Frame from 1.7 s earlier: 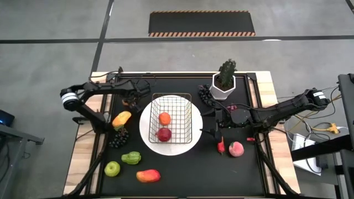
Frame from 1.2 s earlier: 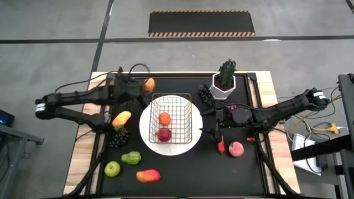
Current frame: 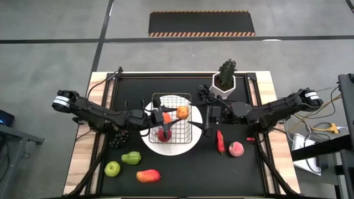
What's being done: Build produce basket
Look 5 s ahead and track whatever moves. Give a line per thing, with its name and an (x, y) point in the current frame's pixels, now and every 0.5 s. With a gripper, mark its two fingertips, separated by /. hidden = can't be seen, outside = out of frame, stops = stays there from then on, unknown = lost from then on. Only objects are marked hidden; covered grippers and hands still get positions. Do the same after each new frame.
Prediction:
left gripper: (180, 109)/(182, 118) (181, 109)/(184, 118) (181, 108)/(183, 118) (177, 106)/(180, 117) (174, 103)/(177, 117) (170, 101)/(174, 116) (168, 100)/(171, 114) (168, 99)/(171, 114) (165, 100)/(169, 114) (158, 102)/(164, 114) (150, 103)/(159, 114)
right gripper: (190, 104)/(188, 122) (188, 104)/(186, 120) (187, 103)/(185, 118) (188, 103)/(186, 115) (190, 103)/(187, 113) (188, 102)/(185, 111) (183, 101)/(180, 109) (183, 101)/(179, 108) (185, 100)/(181, 109) (190, 101)/(186, 112) (195, 101)/(191, 114)

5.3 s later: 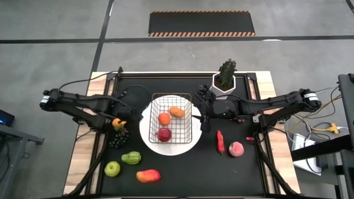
yellow mango: (121, 119) (121, 119) (121, 119) (121, 119) (121, 119) (133, 115) (153, 107) (173, 99) (168, 103) (165, 101) (166, 104)
left gripper: (134, 107)/(143, 117) (126, 111)/(133, 123) (121, 113)/(127, 126) (120, 114)/(126, 125) (120, 115)/(125, 124) (131, 111)/(137, 119) (150, 104)/(156, 111) (169, 96)/(176, 103) (163, 99)/(171, 107) (160, 98)/(169, 104) (160, 99)/(170, 102)

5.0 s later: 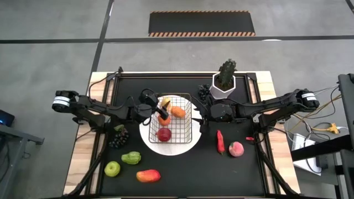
red chili pepper: (220, 142) (220, 142) (220, 142) (220, 142) (220, 142) (220, 142) (222, 142) (218, 134) (192, 117) (179, 125) (172, 126)
left gripper: (160, 99)/(170, 102) (165, 101)/(173, 109) (168, 104)/(174, 116) (169, 103)/(174, 116) (168, 101)/(174, 115) (168, 100)/(173, 114) (167, 100)/(173, 114) (166, 103)/(171, 117) (169, 106)/(173, 120) (169, 106)/(173, 120) (168, 110)/(172, 124)
right gripper: (194, 108)/(191, 118) (195, 110)/(192, 119) (204, 109)/(202, 119) (216, 114)/(215, 126) (219, 125)/(221, 136) (217, 134)/(222, 145) (219, 138)/(223, 144) (215, 130)/(219, 137) (192, 114)/(192, 119) (185, 117)/(184, 125) (189, 114)/(187, 124)

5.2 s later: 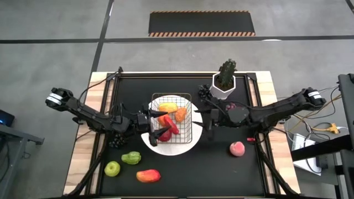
left gripper: (168, 113)/(171, 127) (164, 111)/(167, 124) (167, 114)/(168, 126) (168, 116)/(169, 128) (167, 118)/(169, 125) (169, 118)/(171, 126) (171, 117)/(171, 129) (162, 127)/(160, 140) (134, 130)/(129, 143) (124, 132)/(118, 144) (122, 132)/(116, 145)
right gripper: (194, 111)/(191, 122) (199, 113)/(198, 119) (199, 115)/(198, 119) (199, 115)/(199, 119) (200, 116)/(199, 120) (200, 116)/(199, 120) (200, 116)/(199, 121) (201, 117)/(200, 123) stops

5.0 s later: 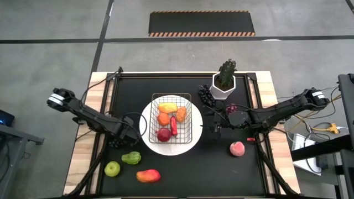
dark grape bunch with leaf: (118, 137) (119, 138) (120, 138) hidden hidden (181, 106) (183, 103) stops
left gripper: (122, 132)/(116, 145) (122, 134)/(117, 144) (125, 133)/(121, 140) (134, 126)/(131, 134) (159, 114)/(159, 121) (179, 103)/(182, 110) (180, 100)/(185, 106) (179, 99)/(185, 107) (175, 99)/(182, 109) (171, 112)/(174, 123) (172, 114)/(172, 124)
right gripper: (202, 116)/(200, 125) (202, 116)/(200, 125) (202, 116)/(200, 125) (202, 116)/(200, 125) (202, 116)/(200, 125) (202, 116)/(200, 125) (202, 116)/(200, 125) (203, 116)/(201, 125) (205, 116)/(204, 127) (212, 116)/(213, 127) (215, 117)/(214, 129)

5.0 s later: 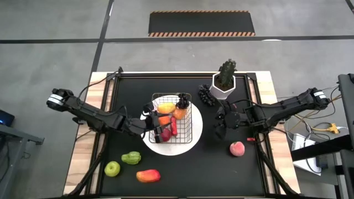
pink peach: (237, 149) (237, 149) (237, 149) hidden hidden hidden (213, 142) (200, 138) (197, 134) stops
left gripper: (172, 114)/(172, 124) (172, 114)/(172, 124) (172, 114)/(172, 124) (172, 114)/(172, 124) (172, 114)/(172, 124) (172, 114)/(172, 124) (172, 114)/(172, 124) (175, 121)/(173, 132) (182, 125)/(180, 141) (189, 125)/(189, 142) (194, 124)/(193, 142)
right gripper: (215, 117)/(214, 129) (219, 132)/(228, 144) (228, 142)/(239, 151) (230, 145)/(242, 153) (229, 144)/(240, 153) (223, 139)/(230, 150) (212, 135)/(214, 148) (203, 131)/(202, 145) (200, 126)/(199, 141) stops

